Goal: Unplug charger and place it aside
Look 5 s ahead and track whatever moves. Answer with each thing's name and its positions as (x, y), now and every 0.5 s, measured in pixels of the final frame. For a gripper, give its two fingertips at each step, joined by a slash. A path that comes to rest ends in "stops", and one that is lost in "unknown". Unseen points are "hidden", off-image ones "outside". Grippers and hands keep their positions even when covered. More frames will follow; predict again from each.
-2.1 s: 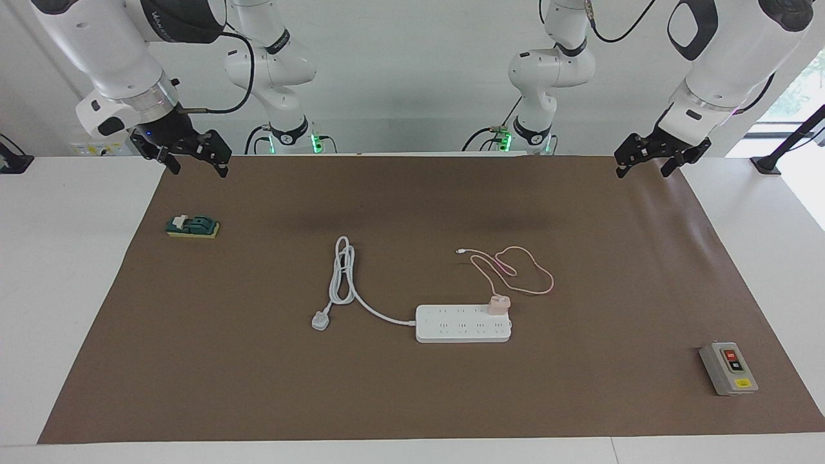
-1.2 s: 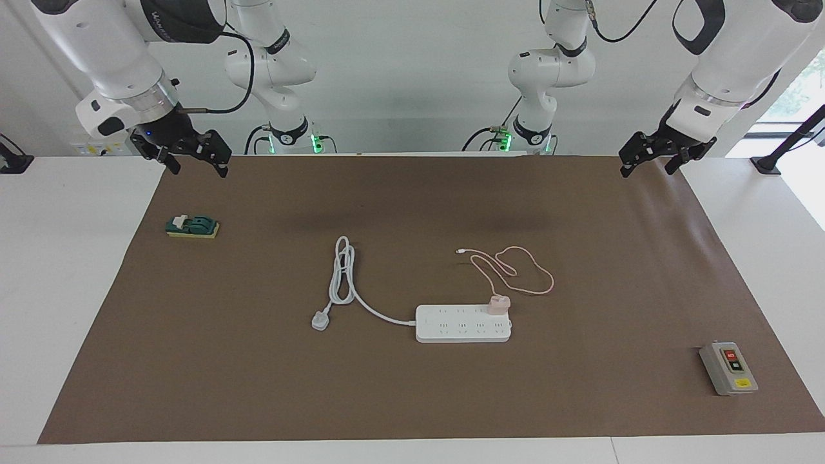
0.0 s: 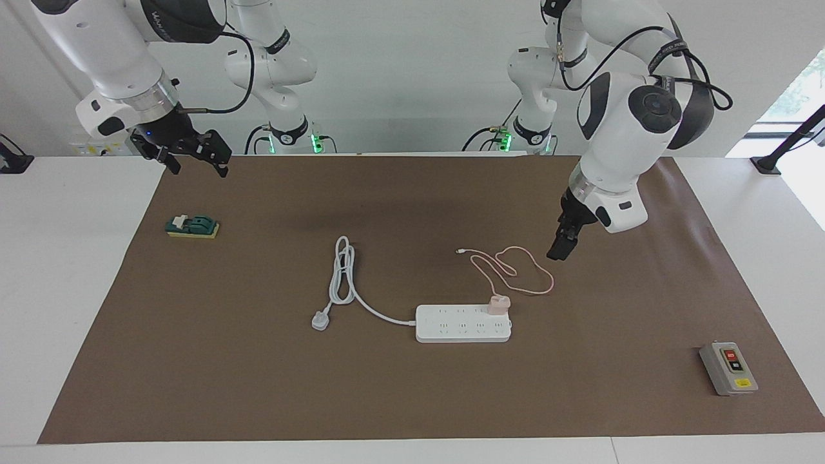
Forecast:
robot's left gripper: (554, 256)/(564, 224) (528, 289)/(525, 253) (517, 308)/(511, 272) (518, 312)/(510, 276) (511, 317)/(503, 282) (505, 319)/(498, 284) (504, 321)/(497, 286) stops
robot's right gripper: (179, 170)/(223, 173) (179, 170)/(223, 173) (185, 170)/(224, 180) (221, 175)/(241, 201) (247, 176)/(261, 207) (268, 183)/(272, 217) (301, 206)/(300, 240) (337, 234)/(340, 268) (368, 269)/(371, 304) (396, 265)/(403, 299) (407, 275)/(414, 307)

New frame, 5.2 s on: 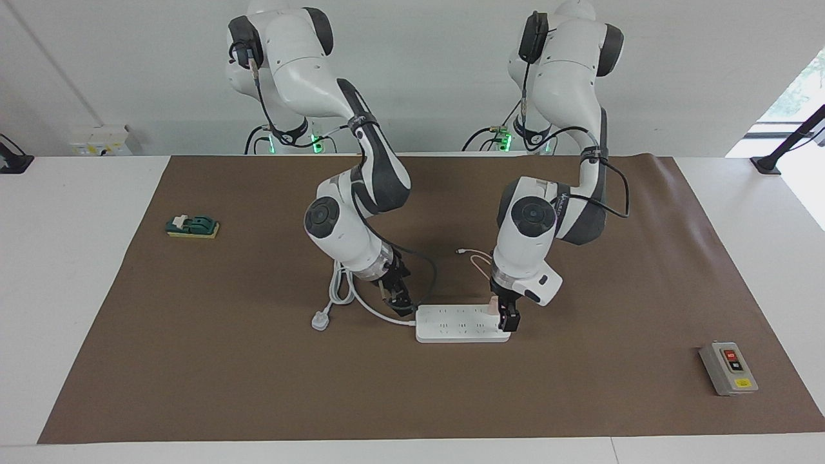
pink charger with cable: (499, 304) (499, 304) (499, 304) (499, 304) (499, 304) (499, 304) (499, 304) (501, 300) (509, 292) (532, 277) (567, 254)
robot's left gripper: (505, 326)/(497, 292) (506, 321)/(498, 288) (505, 320)/(498, 288) (503, 317)/(498, 293) (502, 313)/(499, 302) (502, 313)/(499, 302) (502, 313)/(499, 302) (502, 313)/(499, 301) (513, 294)/(510, 282) (536, 288)/(535, 276) (571, 261)/(574, 250)
robot's right gripper: (406, 277)/(413, 309) (410, 293)/(414, 326) (421, 294)/(426, 326) (419, 299)/(424, 330) (416, 308)/(422, 340) stops

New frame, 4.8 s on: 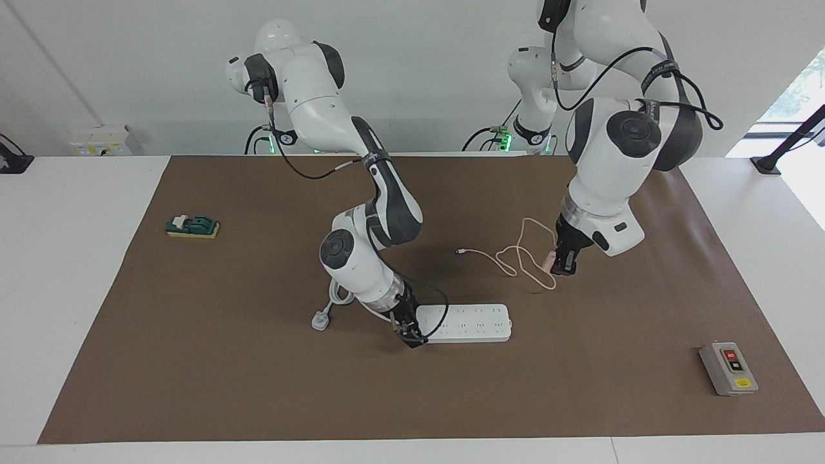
pink charger with cable: (553, 263) (598, 237) (623, 229) (627, 239) (621, 245) (619, 252) (621, 259) stops
robot's left gripper: (557, 272)/(559, 260) (603, 241)/(609, 231) (636, 224)/(647, 219) (624, 248)/(635, 248) (613, 240)/(633, 239) (622, 220)/(654, 220) (658, 191)/(694, 190) (647, 179)/(686, 175) (629, 179)/(671, 176) (609, 182)/(652, 182) (612, 182)/(656, 182)
robot's right gripper: (417, 311)/(423, 341) (405, 308)/(412, 342) (326, 262)/(345, 292) (230, 219)/(265, 237) (180, 196)/(222, 204) (159, 187)/(202, 192) (151, 194)/(197, 197) (152, 194)/(197, 195) (153, 193)/(199, 193) (151, 195)/(197, 194) (158, 198)/(204, 198)

